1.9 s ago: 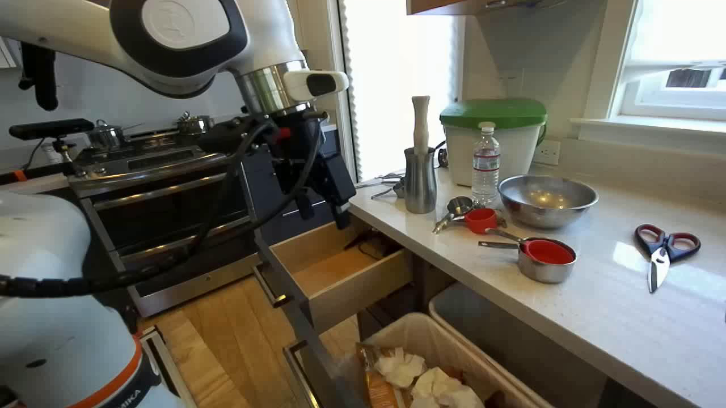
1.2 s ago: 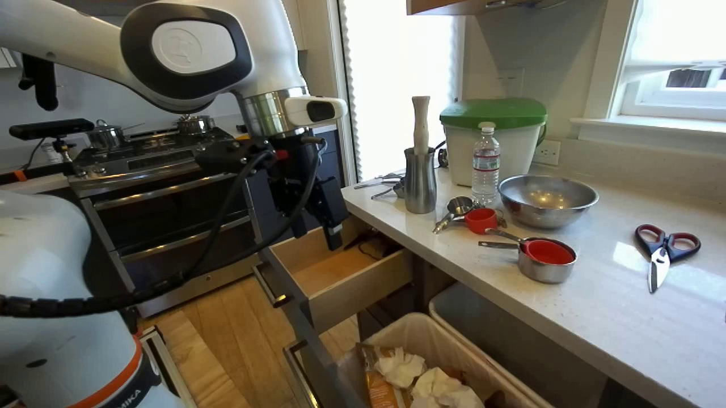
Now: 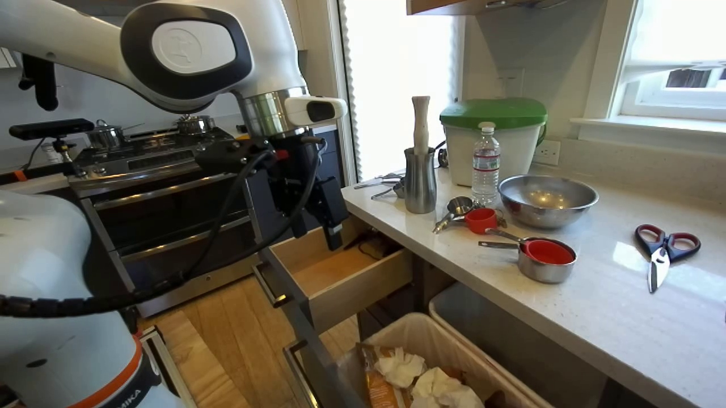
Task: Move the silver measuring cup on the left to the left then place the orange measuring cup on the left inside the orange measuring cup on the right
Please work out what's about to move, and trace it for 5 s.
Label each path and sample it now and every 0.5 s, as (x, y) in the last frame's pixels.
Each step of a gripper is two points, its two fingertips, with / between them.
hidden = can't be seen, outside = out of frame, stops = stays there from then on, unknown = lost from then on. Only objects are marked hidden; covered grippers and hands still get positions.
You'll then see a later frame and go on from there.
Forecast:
gripper: (336, 248)/(303, 237) (336, 248)/(303, 237) (351, 218)/(317, 210) (359, 199)/(328, 189) (371, 200)/(345, 184) (386, 196)/(360, 181) (393, 193)/(367, 178) (414, 196)/(387, 183) (429, 207)/(402, 194) (438, 219)/(412, 205) (444, 221)/(417, 207)

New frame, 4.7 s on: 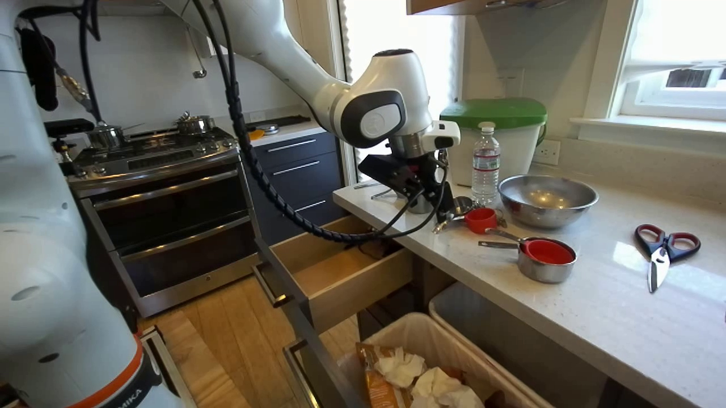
small silver measuring cup: (456, 210) (456, 210) (456, 210) (456, 210) (457, 210) (455, 210) (444, 209) stops
gripper: (441, 221)/(414, 207) (446, 220)/(420, 206) (449, 224)/(427, 212) (450, 225)/(432, 216) (447, 225)/(437, 220) (448, 223)/(441, 220) (438, 218)/(432, 214) (421, 218)/(416, 213) (426, 221)/(423, 216) (431, 224)/(427, 218) (426, 219)/(422, 215)

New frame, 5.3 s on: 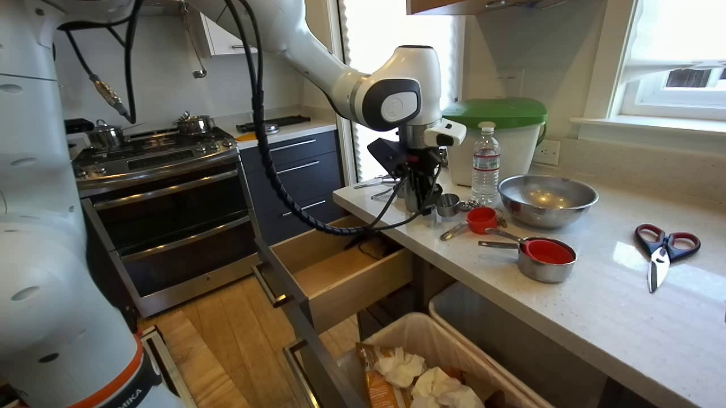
small orange measuring cup: (478, 222) (478, 222) (478, 222) (478, 222) (478, 222) (478, 222) (478, 222) (476, 215) (465, 193) (468, 183) (483, 188)
gripper: (427, 215)/(423, 211) (435, 217)/(431, 213) (441, 223)/(430, 213) (447, 220)/(429, 204) (452, 220)/(438, 206) (464, 227)/(453, 217) (464, 232)/(458, 226) (461, 227)/(458, 224) (441, 200)/(438, 196) (446, 176)/(444, 172) (456, 186)/(456, 183)

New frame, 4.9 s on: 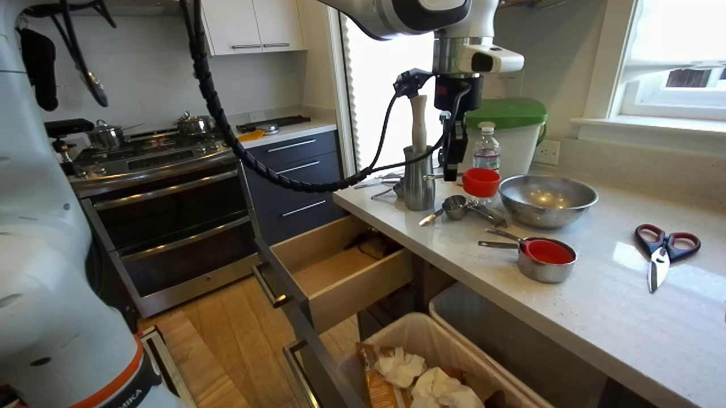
small orange measuring cup: (476, 182) (502, 202) (532, 219) (546, 229) (550, 241) (546, 246) (542, 250) stops
gripper: (451, 182)/(450, 179) (474, 199)/(475, 196) (501, 213)/(503, 210) (516, 223)/(518, 219) (519, 233)/(522, 230) (513, 236)/(516, 233) (509, 238)/(519, 230) (503, 218)/(521, 206) (483, 185)/(493, 177) (475, 170)/(465, 160) (462, 186)/(435, 171)

